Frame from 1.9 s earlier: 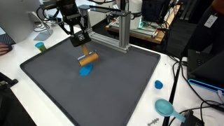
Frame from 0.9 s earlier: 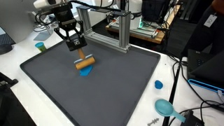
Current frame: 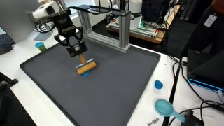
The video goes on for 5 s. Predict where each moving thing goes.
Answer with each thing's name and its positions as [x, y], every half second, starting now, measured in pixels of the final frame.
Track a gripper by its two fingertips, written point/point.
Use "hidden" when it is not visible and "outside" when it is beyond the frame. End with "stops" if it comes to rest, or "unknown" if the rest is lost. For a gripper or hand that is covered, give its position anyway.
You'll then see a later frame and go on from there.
wooden dough roller with black grip block: [82, 59] [83, 59] [83, 59] [83, 59] [83, 58] [82, 57] [82, 54] [80, 41] [78, 28] [80, 17] [86, 12]
gripper: [74, 51]/[81, 48] [75, 51]/[82, 48] [75, 52]/[83, 48] [75, 51]/[83, 48] [76, 51]/[83, 48] [76, 50]/[83, 47] [76, 49]/[83, 46] [73, 46]/[79, 43] [70, 31]/[76, 27] outside outside

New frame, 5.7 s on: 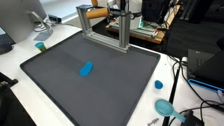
wooden dough roller with black grip block: [96, 5] [107, 11] [109, 15] [107, 15] [108, 12] [111, 11] [112, 11] stops
gripper: outside outside [99, 1]/[106, 1] [99, 1]/[105, 1] outside outside outside outside outside outside outside/[114, 0]

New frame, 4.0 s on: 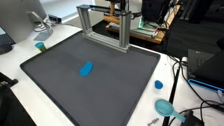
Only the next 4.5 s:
wooden dough roller with black grip block: [112, 10] [112, 11] [113, 11] [113, 12] [113, 13] [113, 15] [114, 15] [113, 15] [113, 14] [112, 18]
gripper: outside outside outside/[114, 0] [107, 0]/[117, 1] outside/[114, 2] outside/[113, 2] outside/[114, 2] [107, 2]/[116, 2] [105, 2]/[114, 2] outside

